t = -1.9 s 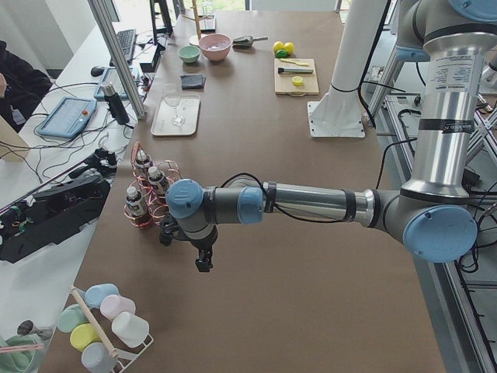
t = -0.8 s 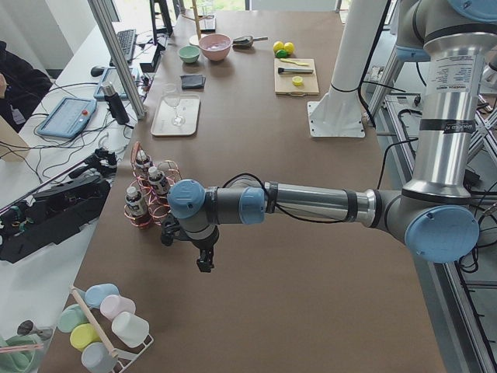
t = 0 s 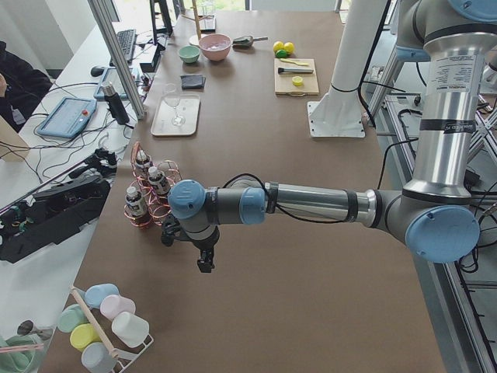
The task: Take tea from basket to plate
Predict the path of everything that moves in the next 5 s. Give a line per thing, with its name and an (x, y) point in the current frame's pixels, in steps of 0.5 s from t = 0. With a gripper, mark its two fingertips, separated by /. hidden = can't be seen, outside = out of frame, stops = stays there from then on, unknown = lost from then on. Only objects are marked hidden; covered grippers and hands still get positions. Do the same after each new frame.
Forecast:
robot's left gripper: (211, 266)/(216, 238) (210, 266)/(215, 238) (210, 266)/(215, 239) (211, 267)/(215, 240) (210, 267)/(214, 239) (208, 266)/(214, 238) (206, 267)/(213, 239) (199, 260)/(210, 234) (174, 233)/(194, 212) (150, 196)/(178, 185) (121, 162)/(151, 158)

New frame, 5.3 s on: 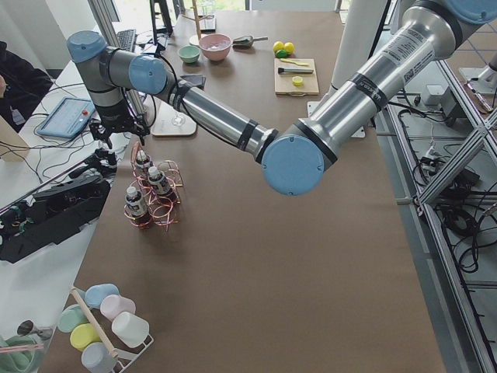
copper wire basket: (155, 192) (155, 192) (155, 192) (155, 192) (156, 189) (160, 183) (163, 178) (177, 170) (194, 163) (209, 145) (224, 128)
tea bottle: (146, 169) (146, 169) (146, 169) (146, 169) (146, 167) (147, 163) (147, 158) (160, 152) (174, 146) (194, 129) (211, 111)
tea bottle: (137, 207) (137, 207) (137, 207) (137, 207) (139, 204) (142, 200) (146, 196) (161, 189) (179, 182) (195, 162) (210, 143)
tea bottle: (162, 186) (162, 186) (162, 186) (162, 186) (164, 183) (167, 178) (171, 173) (185, 166) (201, 158) (217, 142) (232, 125)
robot's left gripper: (114, 148)/(143, 145) (126, 146)/(152, 143) (126, 150)/(152, 146) (126, 156)/(151, 152) (133, 157)/(149, 155) (136, 156)/(143, 155) (139, 143)/(146, 142) (154, 128)/(161, 127) (175, 121)/(182, 119) (196, 108)/(203, 107) (217, 88)/(222, 87)

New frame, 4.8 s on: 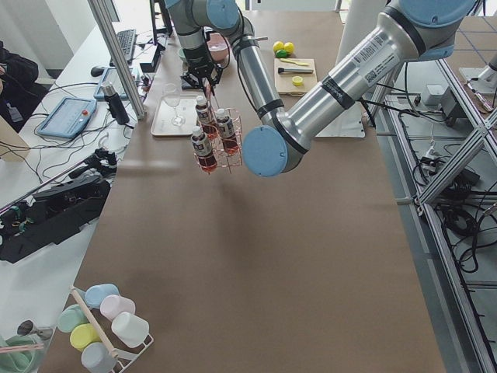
copper wire basket: (218, 133) (231, 121) (244, 109) (247, 108) (248, 108) (250, 108) stops
tea bottle: (206, 117) (218, 104) (231, 90) (234, 90) (237, 91) stops
tea bottle: (203, 149) (217, 134) (231, 119) (235, 117) (236, 117) (239, 118) stops
tea bottle: (227, 131) (239, 117) (251, 103) (254, 102) (256, 103) (258, 103) stops
robot's left gripper: (209, 96)/(214, 95) (227, 79)/(232, 78) (240, 69)/(245, 68) (249, 68)/(254, 66) (249, 70)/(253, 69) (247, 72)/(252, 70) (246, 73)/(251, 71) stops
robot's right gripper: (259, 2)/outside (249, 6)/outside (237, 13)/(239, 5) (239, 24)/(240, 17) (236, 36)/(240, 30) (240, 52)/(246, 45) (234, 63)/(242, 55) (234, 68)/(242, 60) (234, 76)/(243, 67) (233, 79)/(241, 71) (235, 81)/(243, 74)

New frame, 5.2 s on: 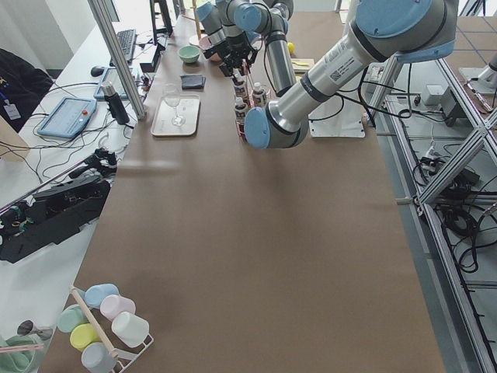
copper wire basket: (252, 109) (252, 109) (251, 109) (251, 109) (250, 109) (249, 110) (243, 116) (235, 127) (222, 148) (208, 169) (191, 178)
tea bottle: (240, 90) (235, 83) (230, 75) (224, 69) (205, 71) (186, 73) (181, 81) (179, 87) hidden hidden hidden
tea bottle: (242, 119) (242, 119) (242, 119) (241, 119) (240, 120) (238, 121) (234, 130) (226, 143) (210, 166) (195, 188) (176, 196)
tea bottle: (260, 103) (260, 103) (259, 103) (258, 103) (257, 103) (256, 103) (252, 110) (244, 122) (231, 143) (217, 164) (200, 172)
robot's left gripper: (244, 75)/(249, 74) (244, 75)/(249, 74) (244, 75)/(249, 74) (244, 75)/(249, 74) (244, 74)/(249, 72) (241, 75)/(246, 74) (235, 78)/(241, 77) (226, 91)/(232, 89) (213, 120)/(220, 117) (198, 138)/(205, 135) (175, 148)/(181, 146)
robot's right gripper: (236, 82)/(243, 75) (236, 79)/(240, 76) (230, 70)/(234, 67) (222, 48)/(227, 45) (204, 45)/(209, 42) (185, 55)/(189, 53) (179, 67)/(182, 64) (180, 71)/(181, 68) stops

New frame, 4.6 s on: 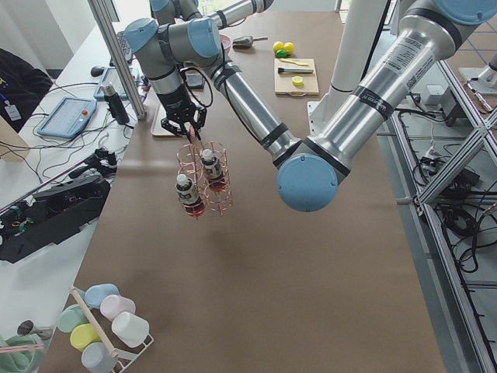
copper wire basket: (204, 175) (185, 180) (170, 185) (161, 190) (152, 195) (149, 197) (151, 197) stops
tea bottle: (190, 195) (170, 197) (153, 200) (143, 205) (132, 210) (128, 213) (132, 214) (136, 215) stops
tea bottle: (214, 170) (195, 173) (180, 177) (171, 183) (162, 188) (158, 192) (161, 193) (164, 194) stops
robot's left gripper: (192, 142)/(199, 139) (168, 147)/(175, 146) (143, 151)/(150, 151) (128, 158)/(135, 158) (125, 162)/(132, 162) (125, 166)/(132, 166) (120, 166)/(136, 165) (114, 162)/(141, 161) (133, 152)/(162, 151) (159, 176)/(189, 165) (190, 220)/(206, 196)
robot's right gripper: (182, 75)/(183, 71) (182, 72)/(183, 67) (191, 61)/(192, 56) (214, 46)/(213, 40) (238, 31)/(236, 24) (252, 12)/(251, 4) (259, 2)/outside (259, 3)/outside stops

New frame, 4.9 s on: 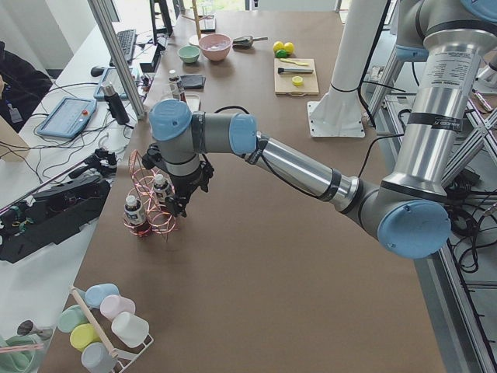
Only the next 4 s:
robot's left gripper: (184, 214)/(204, 192) (207, 223)/(208, 197) (209, 225)/(209, 201) (218, 254)/(219, 227) (229, 278)/(230, 249) stops

